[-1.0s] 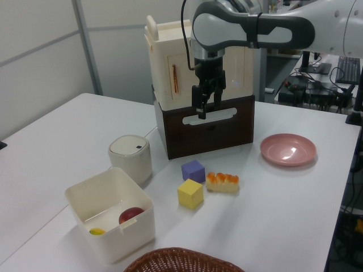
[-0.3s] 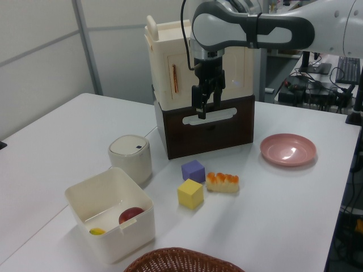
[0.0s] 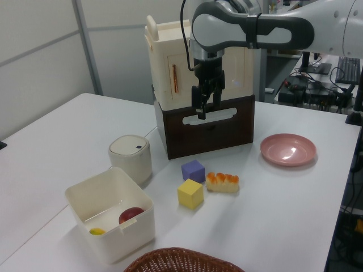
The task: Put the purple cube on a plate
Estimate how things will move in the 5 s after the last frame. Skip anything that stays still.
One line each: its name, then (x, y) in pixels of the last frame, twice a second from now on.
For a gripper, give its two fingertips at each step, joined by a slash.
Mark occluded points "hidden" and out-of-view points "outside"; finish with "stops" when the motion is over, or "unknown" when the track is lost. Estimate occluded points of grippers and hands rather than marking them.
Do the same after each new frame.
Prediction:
purple cube: (193, 172) (193, 172) (193, 172) (193, 172) (193, 172) (193, 172) (193, 172) (193, 172) (194, 172) (206, 158) (233, 135)
gripper: (217, 106)/(203, 118) (216, 107)/(202, 119) (215, 109)/(201, 122) (211, 112)/(199, 127) (212, 112)/(199, 127) (210, 124)/(191, 137) (205, 143)/(186, 154) (204, 157)/(185, 168) (202, 165)/(187, 174) (213, 148)/(204, 156) (238, 127)/(230, 134)

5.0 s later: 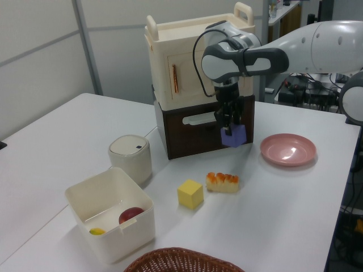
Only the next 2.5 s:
purple cube: (233, 135) (258, 117) (285, 121) (287, 137) (288, 145) (288, 146)
gripper: (238, 128)/(230, 135) (263, 109)/(257, 116) (290, 115)/(285, 121) (291, 135)/(286, 140) (286, 119)/(278, 129) (250, 105)/(239, 117)

